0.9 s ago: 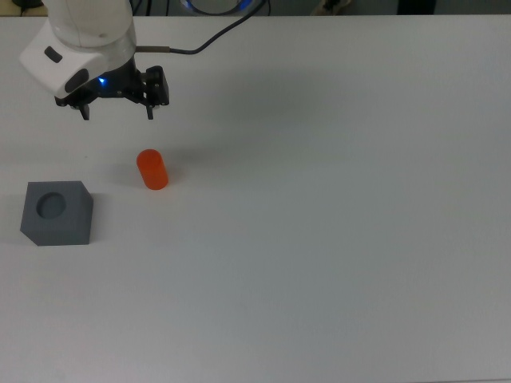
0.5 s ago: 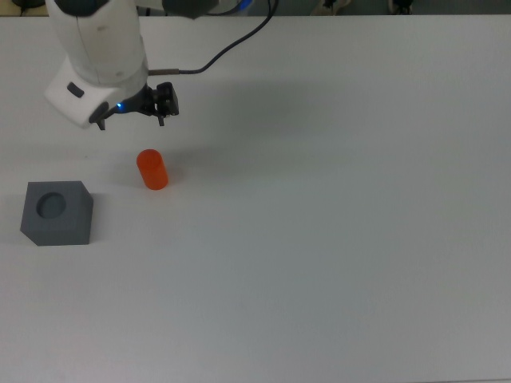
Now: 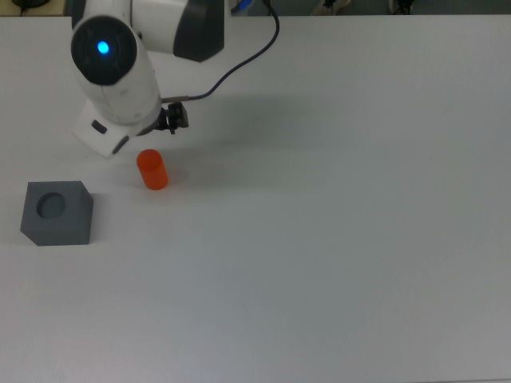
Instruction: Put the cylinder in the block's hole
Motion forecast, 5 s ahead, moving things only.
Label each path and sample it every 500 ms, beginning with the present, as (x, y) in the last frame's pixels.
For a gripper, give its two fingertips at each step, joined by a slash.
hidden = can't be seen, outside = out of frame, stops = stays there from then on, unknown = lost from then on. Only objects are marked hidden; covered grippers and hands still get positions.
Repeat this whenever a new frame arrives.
orange cylinder: (152, 169) (152, 169) (155, 169) (148, 174) (91, 165) (54, 171) (39, 179) (43, 181) (40, 183) (40, 188) (42, 195)
gripper: (122, 136)/(170, 131) (131, 161)/(177, 154) (135, 162)/(171, 157) (138, 165)/(163, 161) (84, 155)/(113, 154) (24, 161)/(52, 165) (30, 166)/(58, 170) (35, 168)/(62, 171) (32, 170)/(59, 174) (29, 174)/(57, 178) (16, 171)/(68, 179)

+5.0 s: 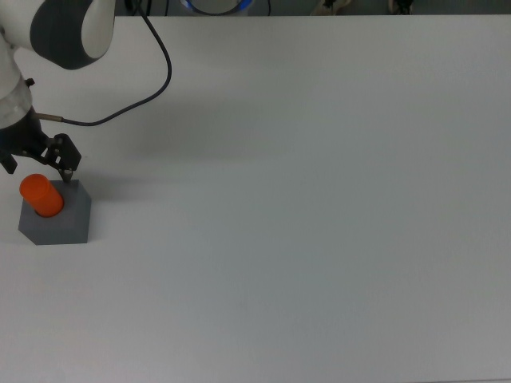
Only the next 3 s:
gripper: (16, 171)/(68, 179) (20, 148)/(76, 154) (54, 116)/(113, 118) stops

